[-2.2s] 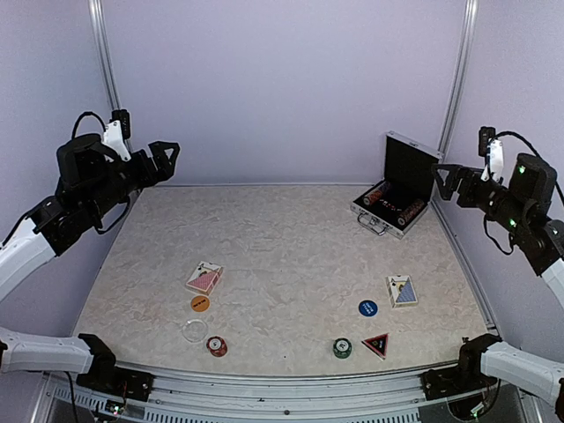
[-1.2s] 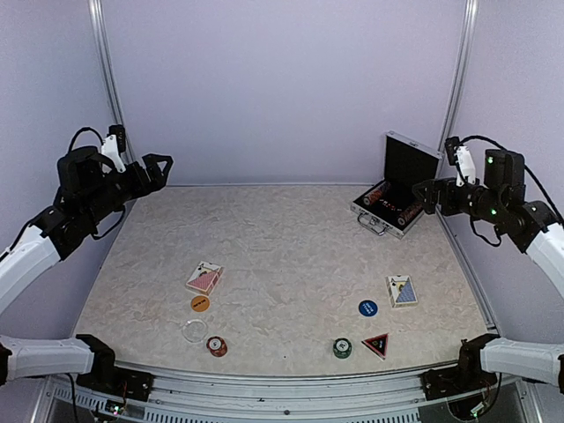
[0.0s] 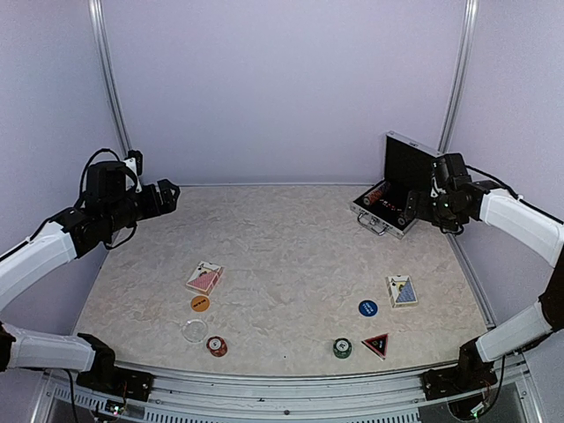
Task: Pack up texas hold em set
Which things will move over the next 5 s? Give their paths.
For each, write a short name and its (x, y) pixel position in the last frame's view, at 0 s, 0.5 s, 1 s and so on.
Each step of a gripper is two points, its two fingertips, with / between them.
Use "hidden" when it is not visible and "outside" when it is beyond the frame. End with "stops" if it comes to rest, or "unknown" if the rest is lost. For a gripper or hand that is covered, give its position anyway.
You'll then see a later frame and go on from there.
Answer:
aluminium poker case: (398, 188) (398, 188) (398, 188) (398, 188) (398, 188) (398, 188) (398, 188) (396, 188) (385, 191) (370, 195) (352, 201)
robot's left gripper: (147, 198)/(178, 190) (155, 202)/(185, 195) (159, 205)/(189, 198) (161, 206)/(191, 200) stops
robot's right gripper: (407, 210)/(439, 219) (406, 209)/(436, 223) (399, 209)/(426, 224) (385, 203)/(409, 211) (374, 199)/(395, 205) (362, 206)/(383, 209) (355, 210)/(375, 212) (349, 211)/(368, 211) (334, 216)/(351, 213) (318, 224)/(335, 218) (300, 234)/(315, 226)

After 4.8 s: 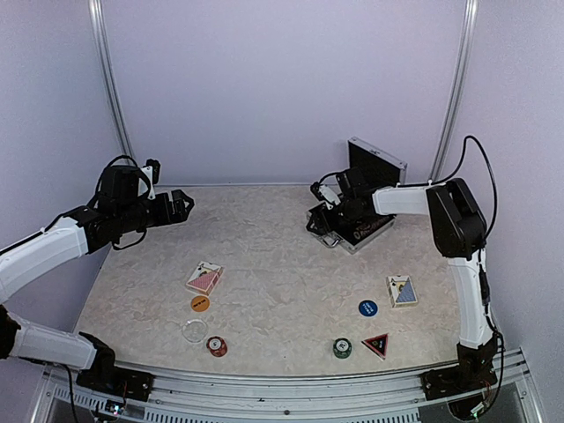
aluminium poker case: (360, 198) (337, 206) (316, 217) (310, 220) stops
robot's left gripper: (163, 208)/(192, 202) (163, 208)/(192, 202) (162, 208)/(191, 202) (162, 208)/(191, 202) (163, 209)/(192, 203) (186, 218)/(216, 212) (232, 211)/(261, 204) (245, 227)/(262, 223) (257, 217)/(257, 217) (258, 228)/(258, 228) (260, 236)/(260, 236)
robot's right gripper: (307, 230)/(323, 223) (285, 243)/(300, 233) (266, 261)/(279, 248) (260, 270)/(273, 255) (270, 244)/(291, 229) (302, 256)/(327, 250) (329, 257)/(353, 260) (344, 256)/(356, 260) (349, 263)/(350, 263) (345, 259)/(346, 259) (338, 256)/(338, 256)

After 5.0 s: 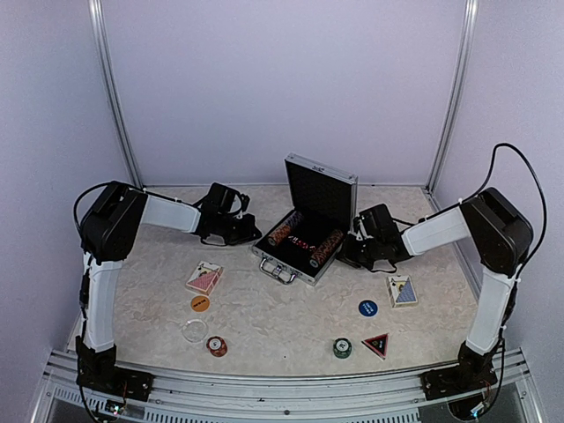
aluminium poker case: (308, 221) (305, 219) (302, 220) (301, 222) (301, 225) (295, 231) (291, 235) stops
robot's left gripper: (260, 236)/(260, 236) (259, 241)/(259, 241) (257, 244)/(257, 244) (257, 252)/(257, 252) (259, 262)/(259, 262) (255, 272)/(255, 272) (251, 276)/(251, 276) (250, 277)/(250, 277) (248, 278)/(248, 278) (245, 269)/(247, 269) (224, 238)/(241, 236)
robot's right gripper: (338, 256)/(338, 256) (335, 254)/(335, 254) (334, 252)/(334, 252) (335, 252)/(335, 252) (335, 252)/(335, 252) (330, 258)/(331, 258) (327, 263)/(327, 263) (327, 266)/(327, 266) (327, 271)/(327, 271) (335, 260)/(335, 260) (338, 242)/(346, 243)

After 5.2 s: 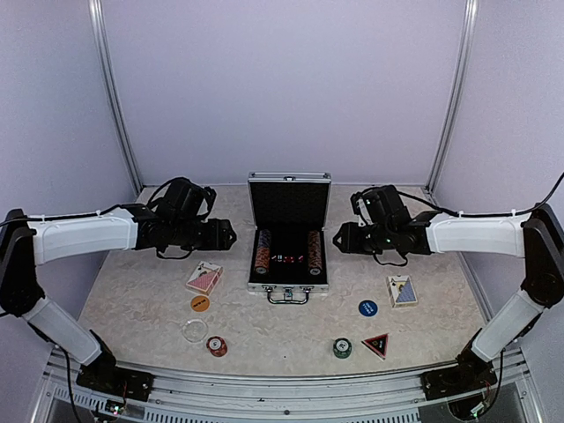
red card deck: (204, 278) (204, 278) (204, 278) (204, 278) (204, 278) (204, 278) (204, 278) (204, 278) (205, 268) (216, 248) (240, 240)
robot's left gripper: (210, 239)/(235, 237) (191, 247)/(223, 251) (191, 250)/(221, 259) (192, 264)/(219, 273) (191, 269)/(217, 278) (190, 271)/(216, 280) (193, 274)/(216, 283) (195, 274)/(215, 282) (194, 264)/(215, 272) (207, 240)/(227, 251) (226, 235)/(243, 251)
robot's right gripper: (335, 240)/(348, 242) (327, 241)/(353, 240) (328, 240)/(352, 238) (333, 230)/(358, 227) (336, 232)/(360, 229) (335, 232)/(359, 230) (335, 234)/(360, 232) (336, 236)/(360, 233) (336, 235)/(360, 233) (340, 232)/(364, 230) (343, 230)/(368, 228)

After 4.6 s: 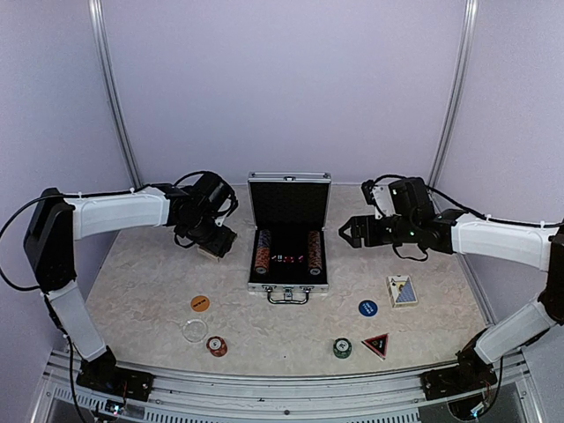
red card deck: (218, 245) (243, 240) (264, 232) (282, 236) (285, 239) (288, 242) stops
robot's left gripper: (209, 238)/(229, 249) (231, 235)/(247, 251) (254, 218)/(266, 240) (275, 220)/(282, 243) (287, 220)/(292, 244) (291, 225)/(295, 248) (289, 229)/(291, 252) (289, 223)/(292, 253) (287, 215)/(293, 248) (276, 196)/(291, 229) (238, 217)/(267, 239)
robot's right gripper: (341, 232)/(365, 229) (344, 230)/(368, 228) (349, 227)/(374, 225) (354, 227)/(378, 225) (356, 230)/(381, 228) (356, 232)/(382, 230) (357, 232)/(382, 230) (357, 232)/(382, 230) (355, 233)/(380, 232) (347, 231)/(366, 231) (325, 230)/(330, 229)

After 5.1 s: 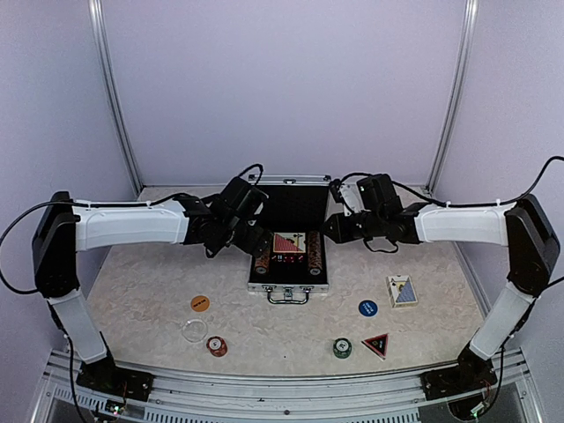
robot's left gripper: (234, 219)/(265, 239) (220, 205)/(255, 214) (223, 203)/(257, 209) (218, 197)/(251, 200) (225, 191)/(254, 188) (229, 197)/(256, 193) (219, 198)/(247, 192) (199, 197)/(228, 189) (191, 207)/(220, 200) (186, 209)/(215, 201) (180, 206)/(209, 197)
robot's right gripper: (321, 230)/(324, 229) (310, 218)/(314, 217) (308, 224)/(312, 222) (303, 185)/(307, 183) (304, 188)/(309, 186) (304, 213)/(307, 210) (296, 216)/(296, 216) (288, 218)/(288, 218) (289, 228)/(289, 228) stops

